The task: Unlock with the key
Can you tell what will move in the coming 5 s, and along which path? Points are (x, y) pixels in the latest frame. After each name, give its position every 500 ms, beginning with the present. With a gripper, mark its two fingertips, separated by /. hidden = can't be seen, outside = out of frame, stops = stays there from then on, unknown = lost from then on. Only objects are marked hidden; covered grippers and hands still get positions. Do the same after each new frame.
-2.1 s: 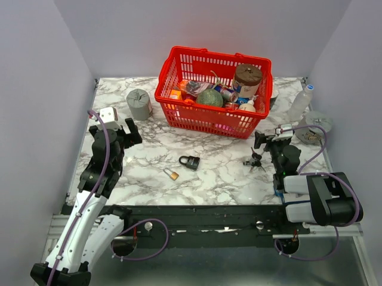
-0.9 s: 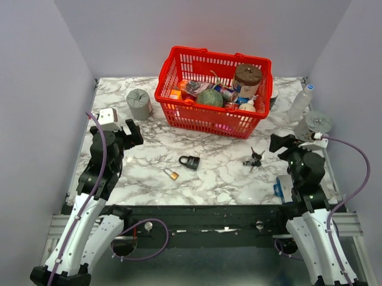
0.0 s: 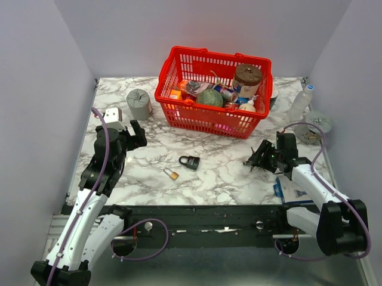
small keys with figure keychain: (252, 163) (251, 163) (250, 163) (252, 161) (248, 156) (243, 152) (242, 153) (242, 153) (242, 153) (242, 153) hidden
robot's left gripper: (122, 132)/(143, 129) (123, 132)/(144, 129) (123, 133)/(144, 130) (124, 133)/(145, 130) (127, 134)/(147, 131) (140, 133)/(160, 135) (147, 133)/(165, 137) stops
robot's right gripper: (250, 159)/(260, 165) (248, 160)/(256, 165) (247, 160)/(256, 164) (252, 154)/(257, 157) (252, 152)/(252, 152) (247, 147)/(247, 147) (240, 155)/(249, 155) (237, 146)/(248, 147) (235, 145)/(247, 146) (232, 151)/(243, 152) (225, 161)/(236, 161)

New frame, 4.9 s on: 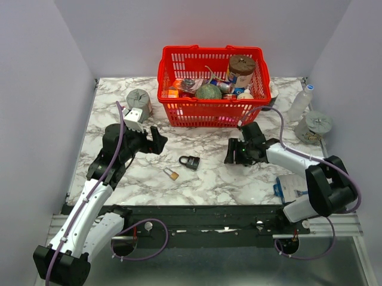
small keys with figure keychain: hidden (248, 160) (248, 160) (247, 161) (247, 161) (247, 161) (247, 163) (236, 150) (218, 122) (213, 119) (213, 119)
robot's left gripper: (149, 133)/(167, 138) (148, 132)/(167, 137) (148, 132)/(166, 137) (148, 132)/(166, 137) (149, 132)/(167, 137) (153, 133)/(170, 139) (158, 134)/(175, 142) (162, 136)/(178, 144) (180, 128)/(192, 143) (201, 125)/(208, 140) (208, 126)/(214, 141)
robot's right gripper: (225, 162)/(236, 162) (239, 152)/(251, 153) (242, 158)/(251, 157) (244, 159)/(248, 159) (241, 152)/(241, 152) (241, 162)/(249, 162) (242, 164)/(250, 165) (238, 160)/(238, 160) (218, 129)/(218, 129) (216, 125)/(216, 125) (214, 126)/(214, 126)

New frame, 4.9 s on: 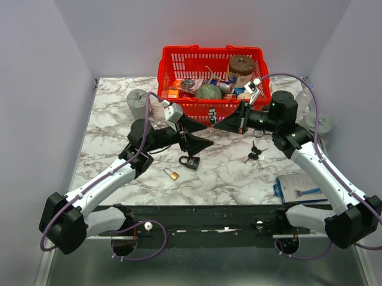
small keys with figure keychain: (213, 119) (213, 119) (210, 130) (206, 154) (204, 169) (203, 174) (202, 175) (202, 171) (200, 164) (199, 161) (199, 160)
robot's left gripper: (207, 126)/(214, 141) (211, 129)/(216, 138) (214, 134)/(214, 134) (208, 161)/(208, 161) (205, 175)/(205, 175) (205, 176)/(205, 176) (204, 176)/(204, 176) (198, 163)/(203, 177) (192, 154)/(199, 160) (194, 157)/(197, 159) (197, 157)/(199, 159)
robot's right gripper: (214, 126)/(214, 126) (214, 126)/(214, 126) (214, 127)/(214, 127) (218, 141)/(223, 137) (210, 168)/(211, 164) (204, 170)/(204, 169) (203, 171)/(203, 171) (202, 167)/(202, 167) (202, 158)/(202, 158) (202, 155)/(202, 155) (201, 155)/(201, 155)

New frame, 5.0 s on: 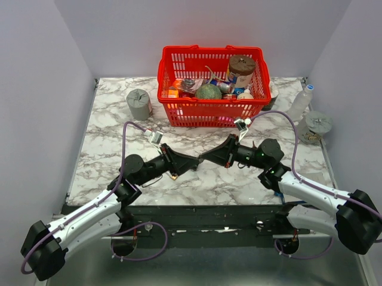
small keys with figure keychain: (199, 160) (199, 161) (199, 161) (199, 170) (199, 184) (202, 191) (202, 194) (201, 193) (197, 184) (197, 172) (198, 167)
robot's left gripper: (196, 158)/(199, 160) (198, 158)/(199, 159) (199, 160)/(199, 160) (201, 169)/(201, 169) (199, 186)/(199, 186) (199, 190)/(199, 190) (199, 190)/(199, 190) (199, 190)/(199, 190) (194, 169)/(200, 178) (194, 154)/(197, 159) (197, 156)/(201, 160)
robot's right gripper: (202, 155)/(202, 155) (201, 155)/(201, 155) (201, 155)/(201, 155) (203, 160)/(205, 156) (205, 178)/(206, 174) (204, 184)/(204, 181) (202, 187)/(202, 185) (201, 187)/(201, 187) (197, 179)/(197, 179) (200, 163)/(200, 163) (202, 159)/(202, 159)

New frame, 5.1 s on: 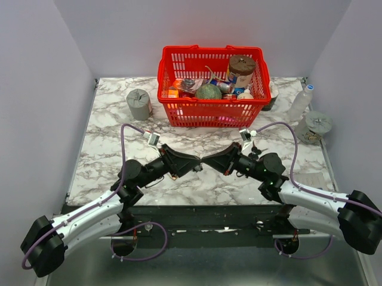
small keys with figure keychain: (198, 167) (196, 167) (195, 168) (200, 176) (198, 180) (197, 177) (197, 177) (196, 177) (195, 177) (192, 178) (191, 177)
robot's left gripper: (198, 157)/(201, 160) (199, 156)/(200, 157) (199, 157)/(199, 157) (202, 166)/(202, 166) (200, 168)/(200, 168) (200, 168)/(200, 168) (201, 169)/(201, 169) (200, 168)/(200, 168) (199, 171)/(199, 171) (196, 166)/(196, 166) (194, 166)/(194, 166)
robot's right gripper: (202, 159)/(202, 159) (201, 159)/(201, 159) (200, 161)/(200, 161) (197, 169)/(199, 163) (200, 174)/(203, 167) (197, 177)/(200, 170) (196, 175)/(198, 169) (196, 173)/(197, 171) (194, 176)/(196, 172) (193, 178)/(198, 169) (187, 173)/(194, 165)

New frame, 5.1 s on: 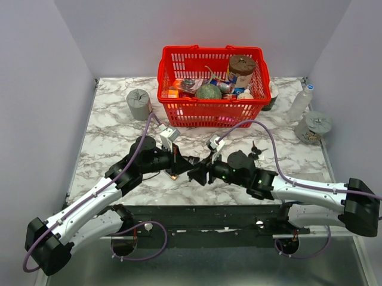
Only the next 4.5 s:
small keys with figure keychain: (191, 177) (192, 179) (192, 185) (198, 179) (204, 175) (207, 175) stops
robot's left gripper: (194, 166)/(194, 166) (195, 168)/(195, 168) (197, 174)/(197, 174) (182, 153)/(195, 160) (163, 170)/(180, 166) (167, 170)/(183, 164) (166, 167)/(182, 163) (166, 172)/(178, 170) (168, 177)/(178, 177) (171, 175)/(176, 175)
robot's right gripper: (188, 173)/(194, 166) (190, 172)/(191, 171) (192, 178)/(192, 177) (196, 170)/(196, 170) (206, 169)/(206, 169) (208, 169)/(208, 169) stops

